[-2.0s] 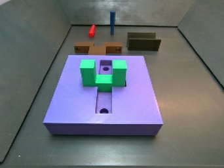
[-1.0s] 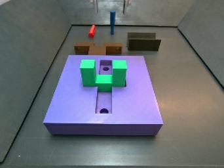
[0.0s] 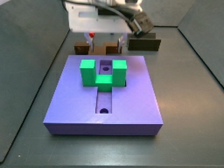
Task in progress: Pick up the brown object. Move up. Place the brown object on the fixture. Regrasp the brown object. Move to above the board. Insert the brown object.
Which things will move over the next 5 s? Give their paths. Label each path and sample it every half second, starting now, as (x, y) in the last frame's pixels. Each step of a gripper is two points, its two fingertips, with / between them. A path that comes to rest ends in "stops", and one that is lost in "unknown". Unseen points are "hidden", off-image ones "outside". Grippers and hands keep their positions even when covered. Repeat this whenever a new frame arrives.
brown T-shaped block with two holes: (98, 50) (98, 50) (98, 50) (98, 50) (98, 50) (98, 50) (98, 49) (97, 50) (98, 50) (97, 42) (105, 35)
gripper: (118, 51)/(93, 51) (115, 56)/(92, 55) (110, 56)/(86, 54) (107, 58)/(84, 56) (107, 60)/(84, 58) (107, 62)/(84, 60) (101, 60)/(91, 59) (102, 60)/(91, 59) (101, 60)/(91, 59) (102, 54)/(92, 54) (105, 44)/(94, 43)

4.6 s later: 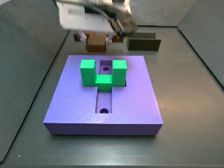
brown T-shaped block with two holes: (97, 40) (107, 33) (117, 26) (128, 21) (140, 22) (149, 23) (153, 27) (155, 31) (156, 31) (157, 30) (155, 31)
gripper: (102, 50)/(91, 49) (106, 41)/(96, 41) (119, 33)/(108, 34) (134, 23)/(122, 23) (146, 22)/(134, 23) (156, 24)/(143, 24) (160, 26)/(148, 26) (164, 30)/(153, 30) (166, 29)/(155, 30) (167, 28)/(156, 28) (164, 29)/(154, 30)

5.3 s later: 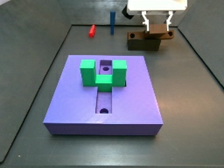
brown T-shaped block with two holes: (153, 33) (150, 35) (149, 35) stops
gripper: (162, 31)/(152, 32) (159, 34)/(149, 35) (165, 34)/(142, 35) (171, 26)/(147, 26) (180, 20)/(156, 22) (179, 19)/(156, 20) (176, 16)/(153, 18) (172, 14)/(149, 16) (165, 19)/(142, 20) (161, 25)/(138, 24) (161, 29)/(139, 29)

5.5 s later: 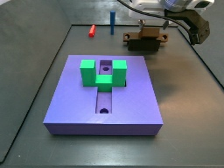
gripper: (163, 28)/(141, 27) (162, 28)/(140, 28) (160, 30)/(138, 29) (157, 34)/(136, 33) (156, 35)/(135, 34) (152, 35)/(138, 34) (151, 34)/(141, 33) (151, 34)/(141, 33) (150, 34)/(140, 33) outside outside

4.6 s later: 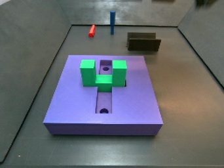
brown T-shaped block with two holes: hidden hidden hidden hidden hidden (115, 4) (125, 13) (137, 21) (136, 22) (135, 23) (132, 25)
gripper: outside outside outside outside outside outside outside (147, 3)/outside (145, 6)/(128, 2) (143, 8)/(129, 3) (138, 12)/(128, 6)

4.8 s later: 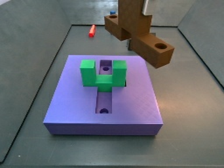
brown T-shaped block with two holes: (134, 24) (130, 27) (123, 36) (116, 44) (110, 51) (106, 55) (101, 59) (99, 64) (100, 66) (101, 65) (102, 65)
gripper: (141, 9)/(129, 4) (133, 15)/(125, 8) (122, 24)/(118, 16) (114, 34)/(112, 26) (111, 39)/(112, 30) (104, 40)/(106, 31) (100, 45)/(103, 36) (100, 55)/(102, 46) (100, 55)/(103, 46) (102, 54)/(104, 45) (102, 54)/(104, 45)

